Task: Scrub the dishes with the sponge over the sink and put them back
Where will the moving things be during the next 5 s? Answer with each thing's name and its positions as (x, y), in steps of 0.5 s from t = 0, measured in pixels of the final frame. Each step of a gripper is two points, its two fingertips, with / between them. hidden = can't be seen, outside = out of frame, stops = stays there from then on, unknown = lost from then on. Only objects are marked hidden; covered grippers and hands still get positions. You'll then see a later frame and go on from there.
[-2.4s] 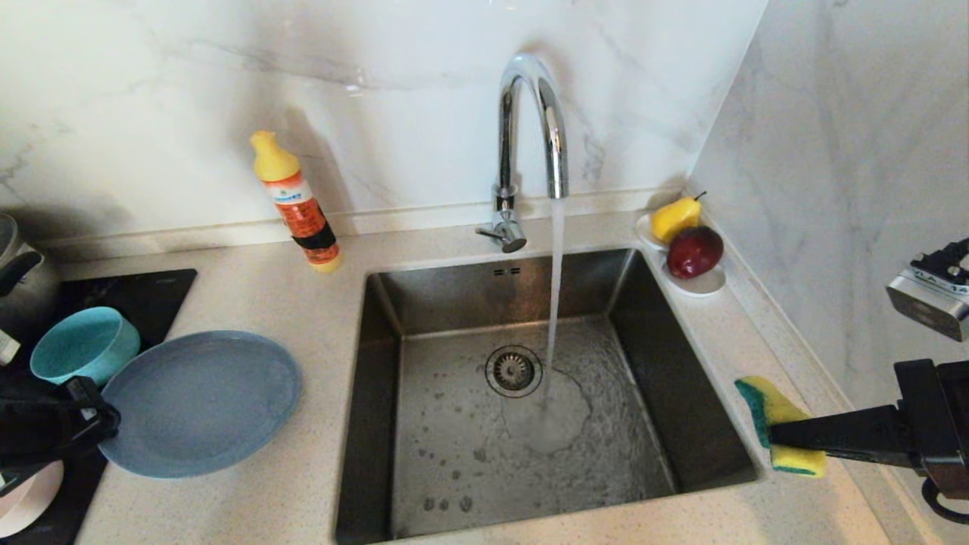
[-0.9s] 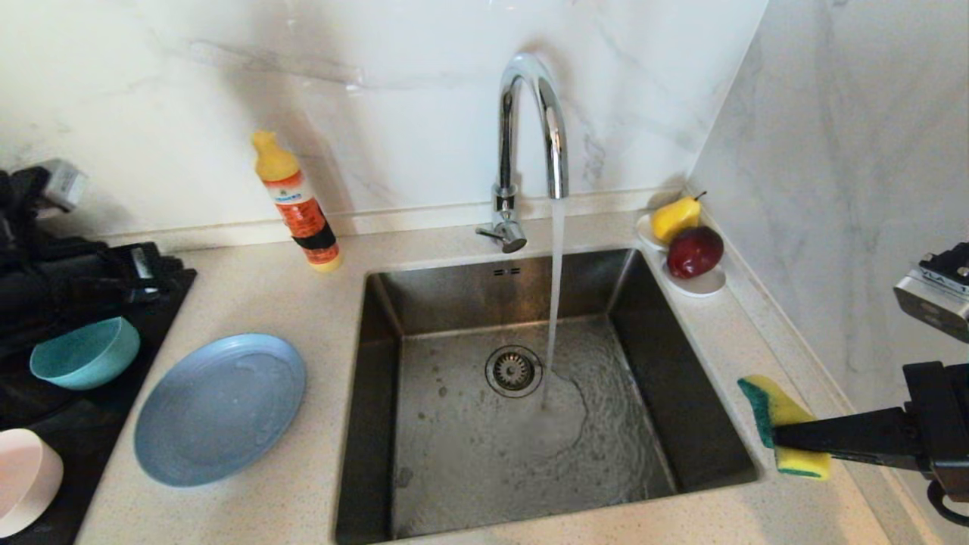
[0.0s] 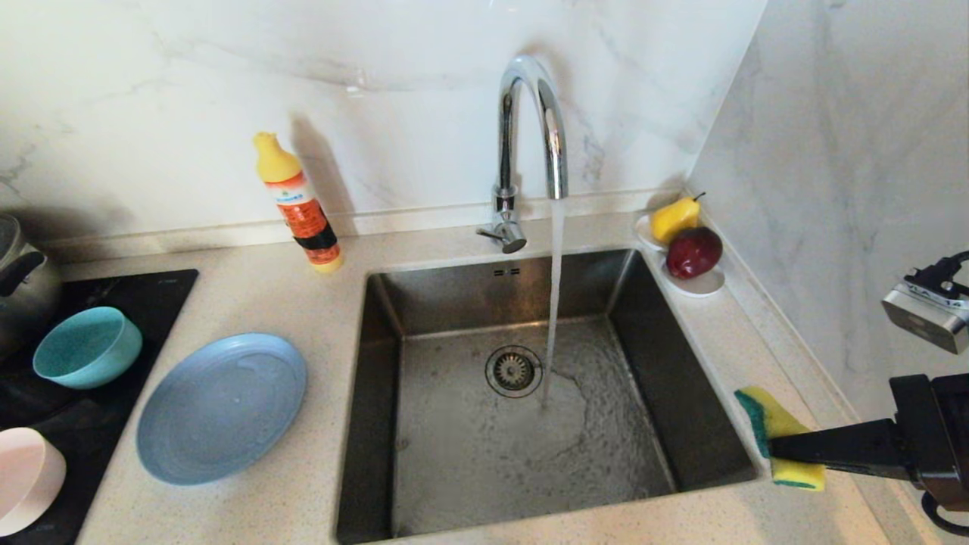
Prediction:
yellow and green sponge: (783, 438) (785, 434) (797, 434) (820, 446) (832, 467) (815, 480) (798, 482) (791, 473) (783, 463) (777, 456) (774, 448)
robot's right gripper: (777, 443)/(778, 444) (778, 441)/(779, 442) (791, 444)/(792, 445) (817, 459)/(818, 459) (828, 476)/(830, 476) (809, 494)/(811, 494) (794, 491)/(795, 490) (790, 484)/(792, 484) (780, 473)/(781, 472) (776, 469)/(778, 468) (769, 467)/(781, 463)

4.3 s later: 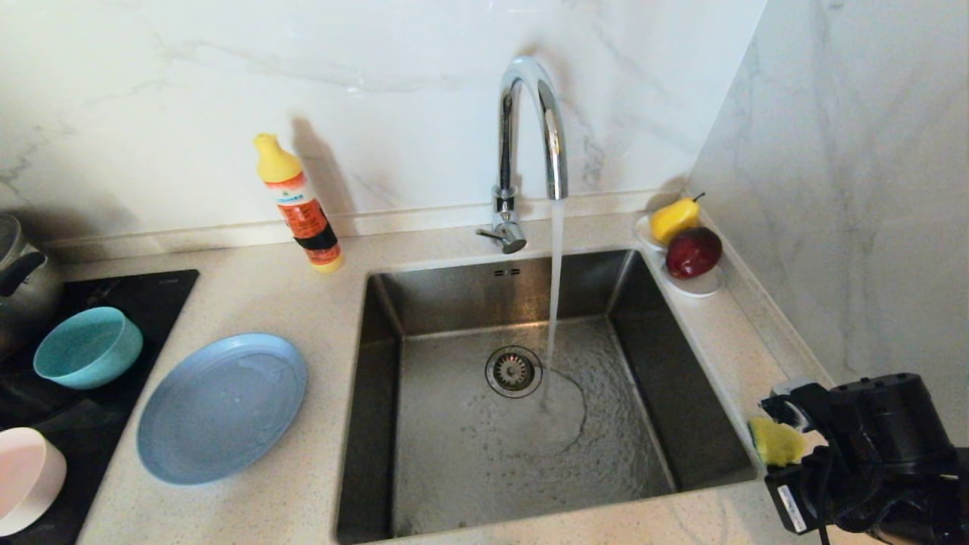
robot's right gripper: (777, 471)/(779, 470) (774, 464)/(775, 464) (755, 470)/(797, 456) (748, 439)/(811, 422) (810, 427)/(812, 427) (940, 479)/(942, 478) outside outside stops

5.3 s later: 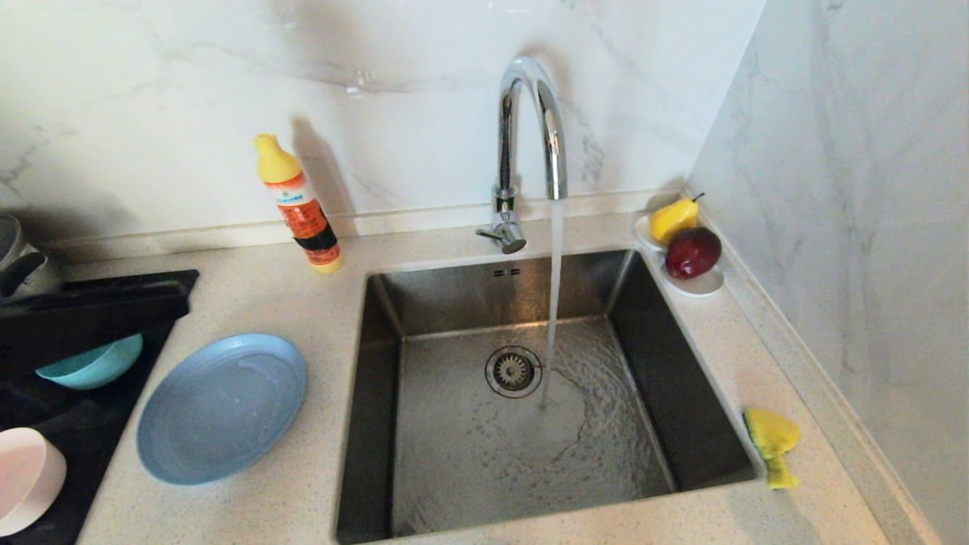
robot's left gripper: (181, 295)/(181, 296) (425, 286)/(425, 287) (484, 296)/(484, 296) (486, 276)/(487, 276) (487, 238)/(488, 237) (489, 230)/(490, 229) (488, 229)/(488, 228) (482, 223)/(482, 223) (471, 207)/(472, 206) (353, 150)/(354, 149) outside

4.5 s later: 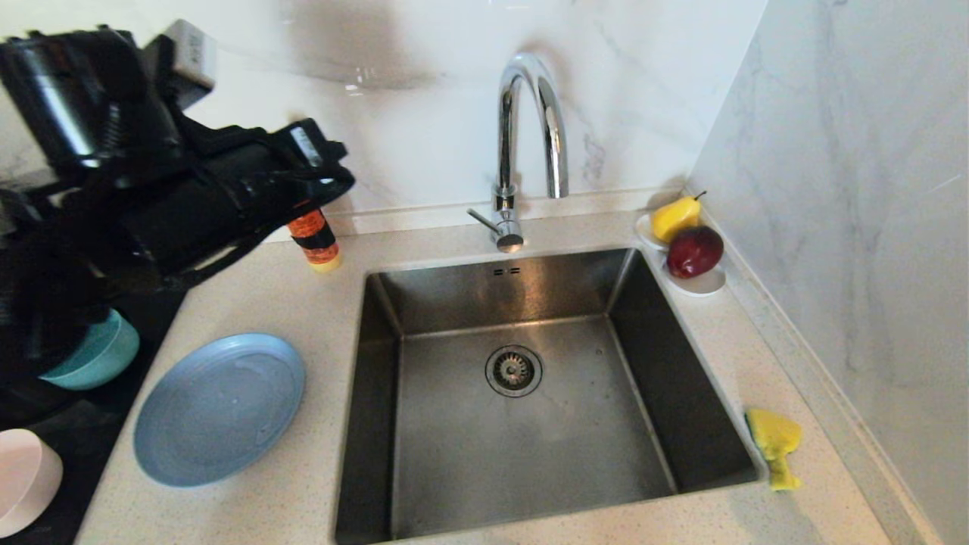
robot's left gripper: (332, 148)/(333, 147) outside (26, 231)/(27, 230) (48, 310)/(50, 310) (66, 339)/(68, 339) (45, 394)/(46, 394) (21, 438)/(51, 418) outside/(60, 407) outside/(66, 413) outside/(72, 435) outside/(84, 443)

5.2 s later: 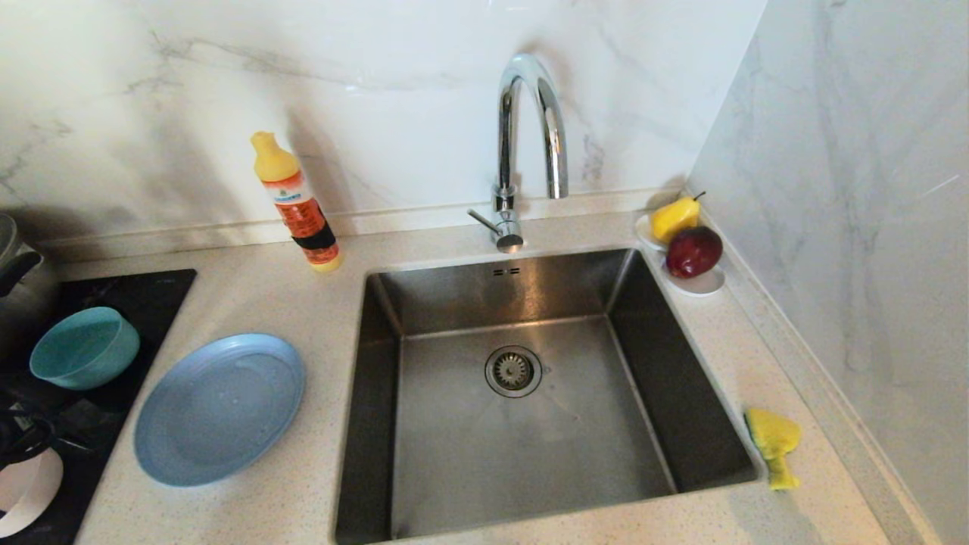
pink bowl: (14, 481) (9, 497) (6, 507) (44, 457) (140, 419) (192, 403) (204, 394) stops
robot's left gripper: outside/(86, 447) (37, 499)/(66, 475) (38, 469)/(39, 468) (81, 405)/(83, 404) (211, 375)/(212, 375) (246, 375)/(247, 374) (240, 374)/(263, 361) (209, 350)/(263, 314) (125, 314)/(167, 284) (58, 309)/(59, 308) (41, 329)/(67, 313)

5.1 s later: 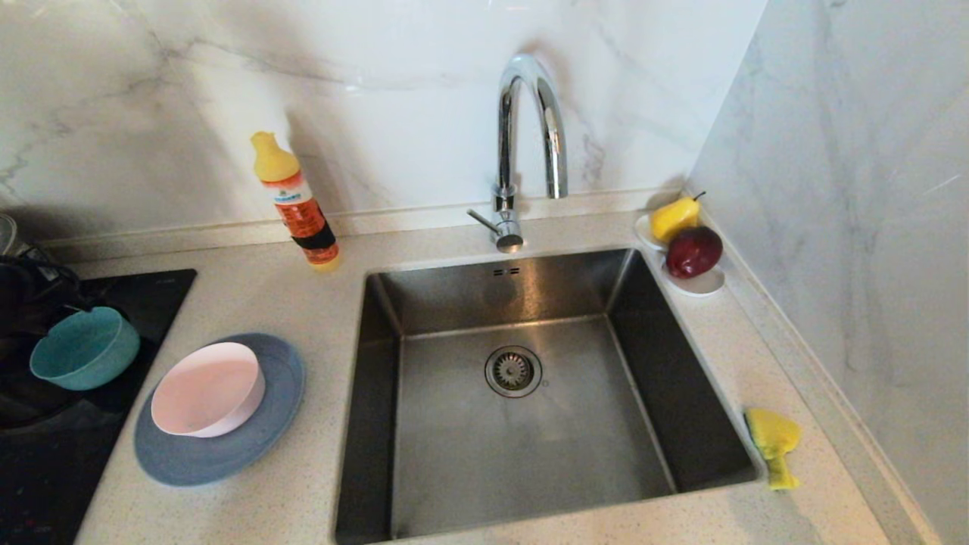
teal bowl: (86, 348) (86, 348) (86, 348) (83, 356) (78, 361) (67, 347) (97, 349) (139, 390) (159, 402) (173, 399) (177, 391)
robot's left gripper: (43, 333)/(83, 308) (58, 341)/(120, 300) (86, 346)/(149, 301) (107, 361)/(159, 324) (131, 341)/(132, 340) (110, 316)/(112, 315) (160, 312)/(161, 311) (204, 361)/(205, 360) (213, 370)/(214, 369) (224, 369)/(225, 368) (226, 357)/(227, 356)

